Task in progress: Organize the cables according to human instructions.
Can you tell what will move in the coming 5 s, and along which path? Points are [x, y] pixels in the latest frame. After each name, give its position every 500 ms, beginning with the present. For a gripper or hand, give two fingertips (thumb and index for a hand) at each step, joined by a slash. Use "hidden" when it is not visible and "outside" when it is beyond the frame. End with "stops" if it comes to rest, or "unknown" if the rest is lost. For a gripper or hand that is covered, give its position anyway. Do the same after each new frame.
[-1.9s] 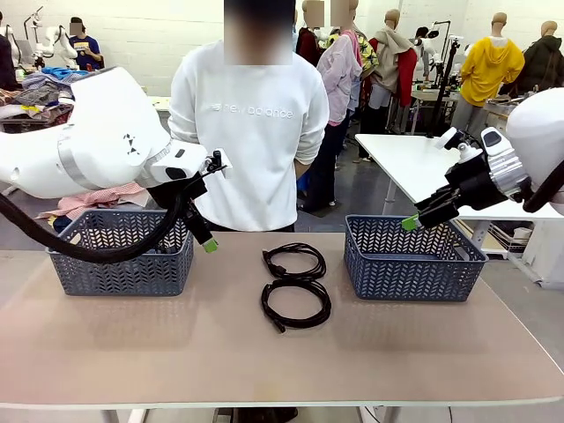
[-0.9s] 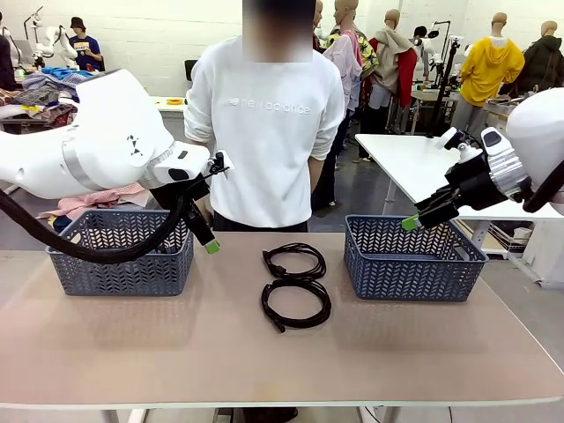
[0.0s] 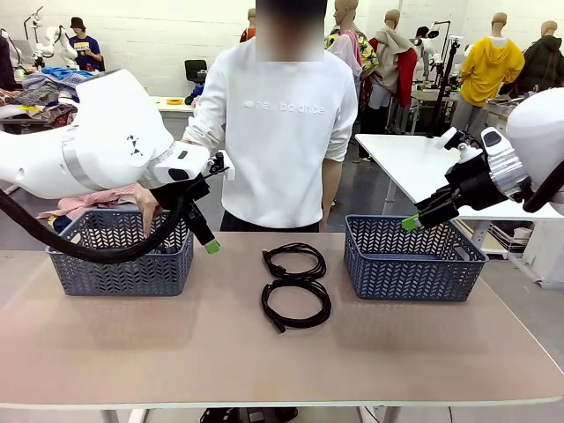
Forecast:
robot's left gripper: [221, 248]/[209, 226] [221, 248]/[209, 226] [232, 254]/[231, 226] [262, 279]/[282, 254] [266, 287]/[290, 265] [267, 287]/[291, 265] [267, 295]/[294, 274] [261, 306]/[291, 288] [268, 320]/[296, 302] [266, 318]/[294, 301] [265, 319]/[291, 304]

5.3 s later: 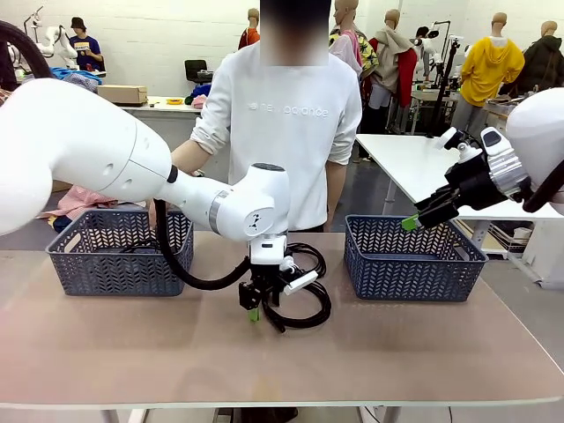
coiled black cable: [296, 304] [292, 301] [289, 298] [283, 273] [254, 237] [200, 208] [175, 208] [171, 208] [150, 206] [128, 212] [123, 218]
hand on the left: [161, 213]/[152, 231] [162, 214]/[153, 231] [163, 214]/[153, 232] [168, 204]/[156, 219] [193, 204]/[182, 214] [224, 214]/[217, 220] outside outside outside outside outside
robot's left gripper: [268, 319]/[288, 307] [276, 314]/[282, 310] [278, 312]/[281, 310] [287, 304]/[291, 301] [248, 247]/[252, 244] [187, 224]/[189, 221] [174, 229]/[175, 226] [175, 229]/[177, 226] [146, 226]/[148, 223] [129, 233]/[130, 230] [128, 238]/[129, 235]

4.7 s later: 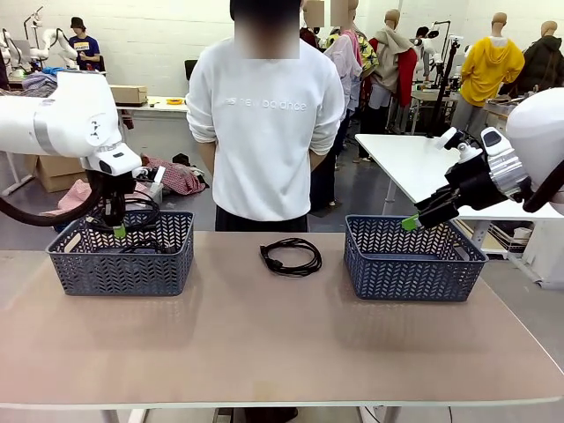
coiled black cable: [124, 217] [123, 219] [127, 243] stops
robot's left gripper: [128, 236]/[129, 233] [127, 240]/[129, 234] [124, 240]/[129, 224] [119, 240]/[127, 221] [121, 240]/[128, 221] [122, 240]/[129, 221] [168, 229]/[171, 209] [203, 236]/[199, 215] [215, 243]/[208, 221] stops

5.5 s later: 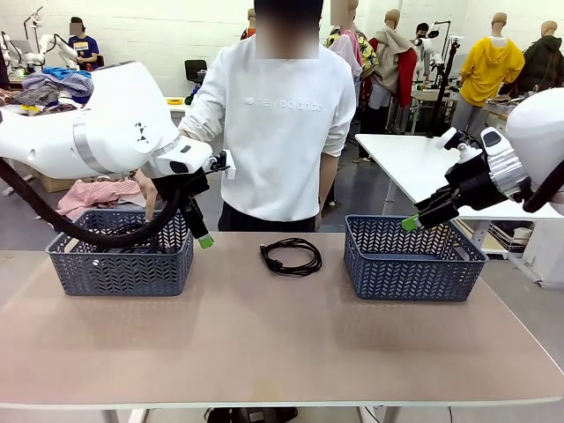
hand on the left: [158, 201]/[148, 222] [154, 202]/[145, 223] [149, 199]/[139, 220] [146, 197]/[137, 219] [146, 197]/[138, 219] [147, 197]/[139, 219] [148, 194]/[141, 213] [148, 194]/[140, 214] [147, 195]/[139, 216] [147, 196]/[140, 216] outside
robot's left gripper: [214, 244]/[208, 221] [214, 244]/[208, 221] [209, 234]/[210, 207] [244, 230]/[262, 206] [257, 245]/[279, 227] [258, 244]/[281, 226] [260, 245]/[282, 228] [266, 254]/[292, 239] [267, 261]/[294, 249] [268, 265]/[294, 254] [266, 267]/[292, 255]

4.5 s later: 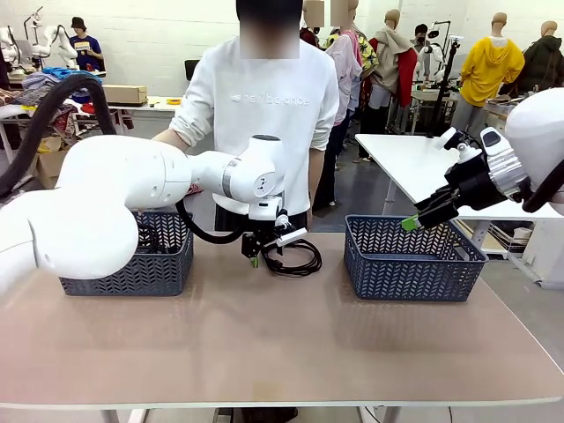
coiled black cable: [292, 257] [292, 257] [292, 257] [291, 257] [288, 246] [283, 224] [250, 188] [201, 186] [170, 197] [163, 203] [149, 210]
hand on the left: [147, 196]/[140, 216] outside outside outside outside outside [213, 214]/[208, 218] outside outside outside outside
robot's left gripper: [268, 265]/[294, 254] [266, 267]/[292, 255] [269, 267]/[285, 260] [277, 265]/[279, 264] [277, 264]/[280, 262] [279, 239]/[282, 237] [254, 200]/[256, 198] [195, 205]/[197, 203] [163, 219]/[164, 216] [170, 220]/[171, 218] [163, 226]/[164, 223]

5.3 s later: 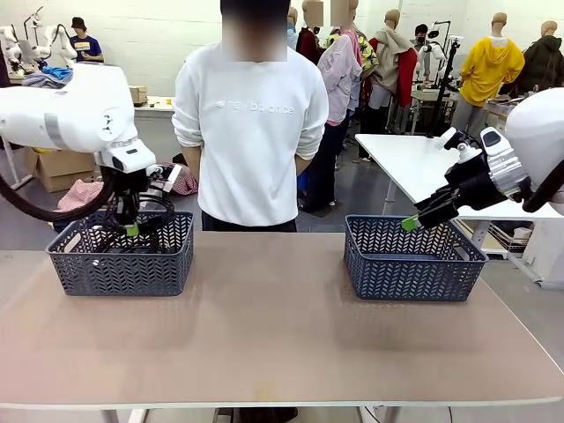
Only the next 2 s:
coiled black cable: [140, 214] [127, 226] [123, 244] stops
robot's left gripper: [142, 234]/[143, 231] [130, 244]/[131, 241] [125, 248]/[131, 234] [117, 244]/[126, 223] [114, 238]/[123, 217]

